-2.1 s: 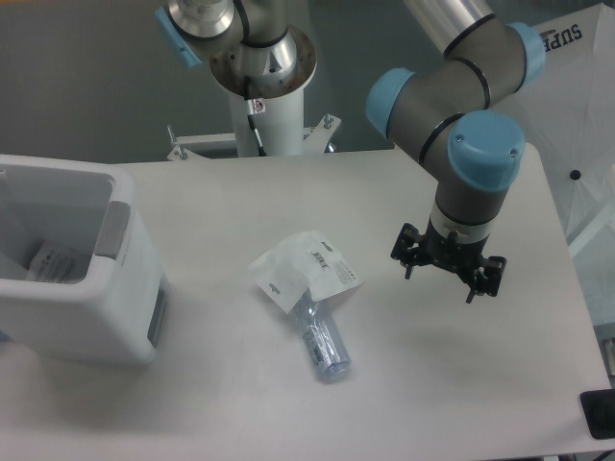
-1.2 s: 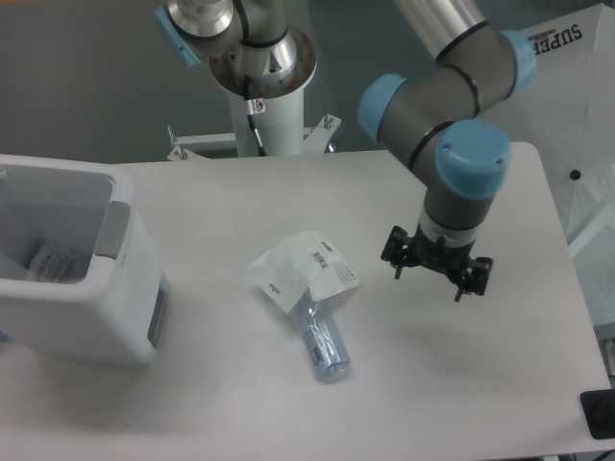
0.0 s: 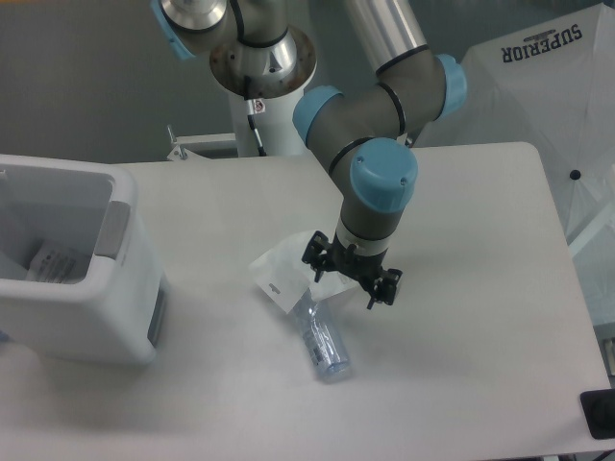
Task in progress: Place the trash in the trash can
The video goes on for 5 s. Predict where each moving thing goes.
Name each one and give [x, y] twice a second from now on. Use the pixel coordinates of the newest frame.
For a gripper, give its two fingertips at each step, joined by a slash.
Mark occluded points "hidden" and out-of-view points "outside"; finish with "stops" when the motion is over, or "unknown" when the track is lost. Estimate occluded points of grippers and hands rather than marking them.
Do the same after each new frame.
white plastic wrapper: [305, 270] [305, 270] [307, 272] [311, 277] [321, 296] [311, 303] [267, 309] [208, 286] [107, 221] [40, 196] [28, 207]
gripper: [369, 304]/[320, 280] [330, 301]/[286, 273] [300, 290]/[281, 276] [291, 283]/[291, 283] [293, 284]/[293, 284] [289, 280]/[289, 280] [270, 286]/[270, 286] [220, 247]/[220, 247] [107, 174]/[107, 174] [14, 113]/[14, 113] [10, 135]/[10, 135]

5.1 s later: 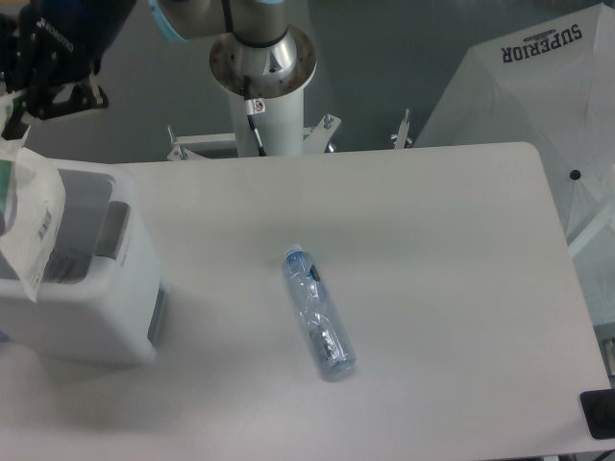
white plastic wrapper: [27, 208] [47, 226] [72, 259] stops
gripper: [10, 137]/[9, 136] [18, 161]/outside [22, 170]/[4, 153] [156, 215]/[86, 167] [316, 283]/[248, 252] [350, 318]/[290, 302] [349, 348]/[293, 342] [363, 353]/[309, 352] [374, 354]/[320, 358] [368, 356]/[316, 360] [366, 354]/[314, 358]

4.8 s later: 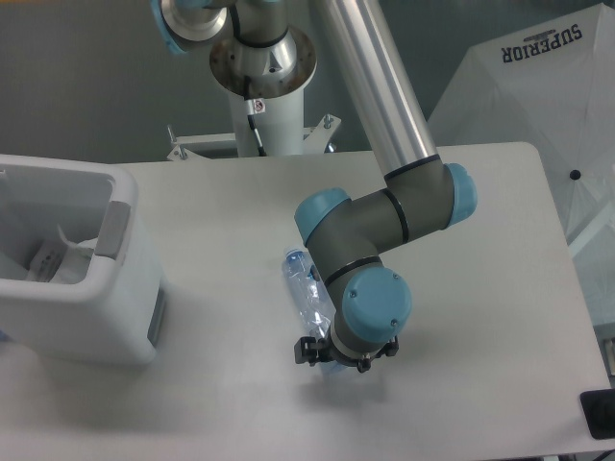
clear plastic bottle: [318, 313] [315, 313] [314, 313] [313, 313] [313, 313] [309, 314] [299, 314] [264, 325] [177, 274] [98, 241] [45, 229]
gripper: [368, 355]/[315, 359] [364, 353]/[312, 358] [354, 351]/[304, 355] [349, 351]/[303, 354] [339, 353]/[309, 355] [337, 354]/[308, 355] [322, 356]/[288, 356] [289, 370]/[246, 364] [201, 325]/[148, 304] [50, 256]/outside outside

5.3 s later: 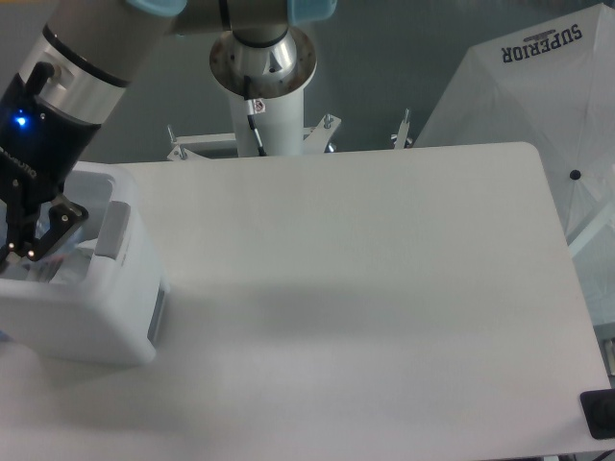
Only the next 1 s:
clear plastic bottle: [40, 240] [56, 255] [50, 255]
gripper: outside [22, 273]/outside [134, 295]/[56, 248]

